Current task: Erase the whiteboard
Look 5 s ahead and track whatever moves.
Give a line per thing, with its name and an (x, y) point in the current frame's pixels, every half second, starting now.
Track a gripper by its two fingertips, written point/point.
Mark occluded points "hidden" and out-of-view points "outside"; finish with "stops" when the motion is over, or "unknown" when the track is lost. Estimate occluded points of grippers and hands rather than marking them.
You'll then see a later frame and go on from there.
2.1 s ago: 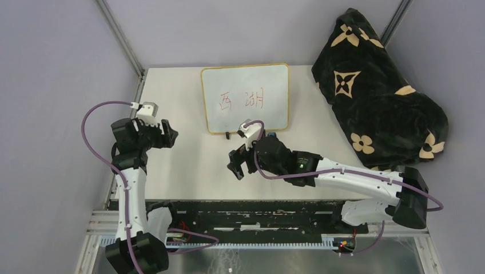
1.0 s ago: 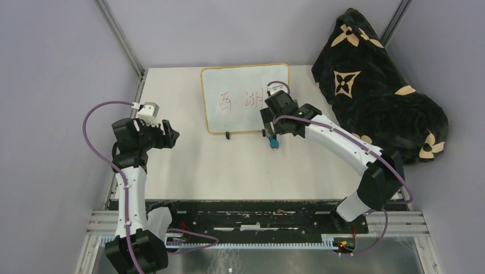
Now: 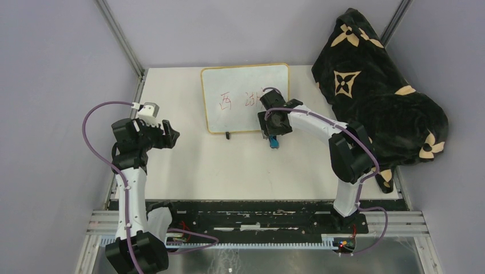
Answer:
robot's left gripper: (163, 131)/(178, 133) (164, 131)/(178, 133) (164, 131)/(178, 133) (164, 131)/(178, 133) (165, 131)/(179, 133) (173, 123)/(186, 128) (182, 105)/(191, 108) (190, 84)/(197, 87) (199, 70)/(204, 74) (206, 71)/(209, 75) (209, 68)/(209, 71)
robot's right gripper: (267, 137)/(281, 134) (268, 141)/(280, 138) (268, 144)/(279, 142) (271, 142)/(276, 141) (276, 143)/(276, 143) (270, 145)/(270, 145) (271, 140)/(271, 140) (273, 127)/(273, 127) (279, 120)/(279, 120) stops

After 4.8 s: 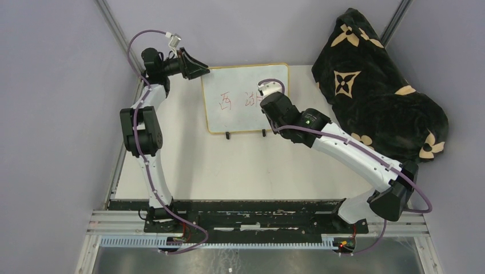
robot's left gripper: (208, 67)/(209, 71) (211, 77)/(210, 78) (210, 78)/(210, 78) stops
robot's right gripper: (278, 120)/(278, 120) (276, 120)/(276, 120) (276, 119)/(276, 119) (275, 112)/(275, 112) (269, 101)/(269, 101) (266, 92)/(266, 92) (263, 88)/(263, 88) (242, 99)/(242, 99) (251, 95)/(251, 95) (264, 89)/(264, 89) (240, 107)/(240, 107)

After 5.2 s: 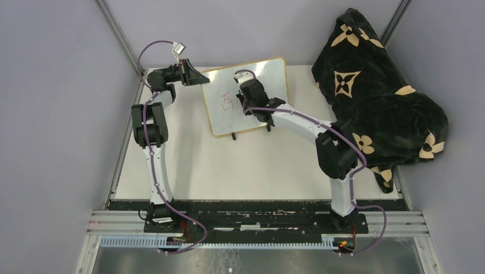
robot's right gripper: (248, 104)/(248, 104) (268, 98)/(268, 98) (261, 99)/(261, 99) (242, 100)/(242, 100) (262, 94)/(262, 94) (272, 93)/(272, 93) (258, 104)/(258, 104) (263, 107)/(263, 107) (274, 102)/(274, 102) (233, 98)/(233, 98) (216, 103)/(216, 103)

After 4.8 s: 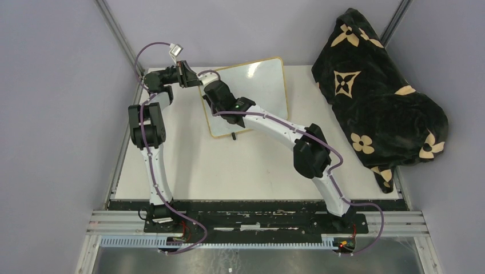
robot's right gripper: (217, 103)/(217, 103) (223, 102)/(223, 102) (242, 91)/(242, 91) (222, 102)/(222, 102) (226, 102)/(226, 102) (241, 95)/(241, 95) (216, 119)/(216, 119) (242, 104)/(242, 104) (230, 104)/(230, 104) (216, 113)/(216, 113) (237, 96)/(237, 96)

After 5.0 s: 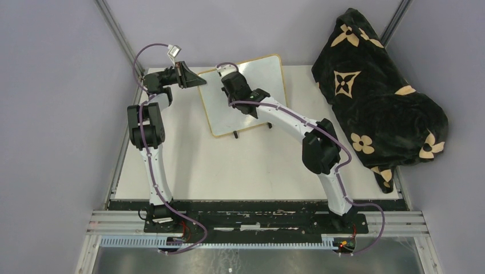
robot's left gripper: (207, 82)/(207, 82) (207, 82)/(207, 82) (207, 83)/(207, 83) (207, 83)/(207, 83) (207, 82)/(206, 83) (198, 75)/(197, 77) (180, 85)/(179, 84) (179, 114)/(180, 117) (165, 128)/(177, 138) (130, 128)/(148, 131) (134, 101)/(152, 103)
robot's right gripper: (237, 96)/(237, 96) (212, 104)/(212, 104) (230, 97)/(230, 97) (254, 89)/(254, 89) (255, 90)/(255, 90) (258, 87)/(258, 87) (270, 83)/(270, 83) (294, 118)/(294, 118) (295, 135)/(295, 135) (297, 152)/(297, 152) (296, 152)/(296, 152)

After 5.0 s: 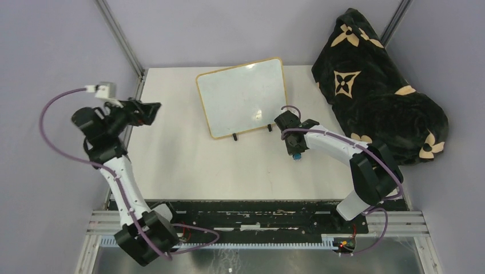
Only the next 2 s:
robot's left gripper: (139, 101)/(157, 103) (162, 117)/(182, 118) (168, 134)/(188, 138) stops
robot's right gripper: (296, 152)/(296, 152) (297, 149)/(297, 149) (296, 147)/(300, 147) (293, 146)/(307, 144) (290, 142)/(306, 140)

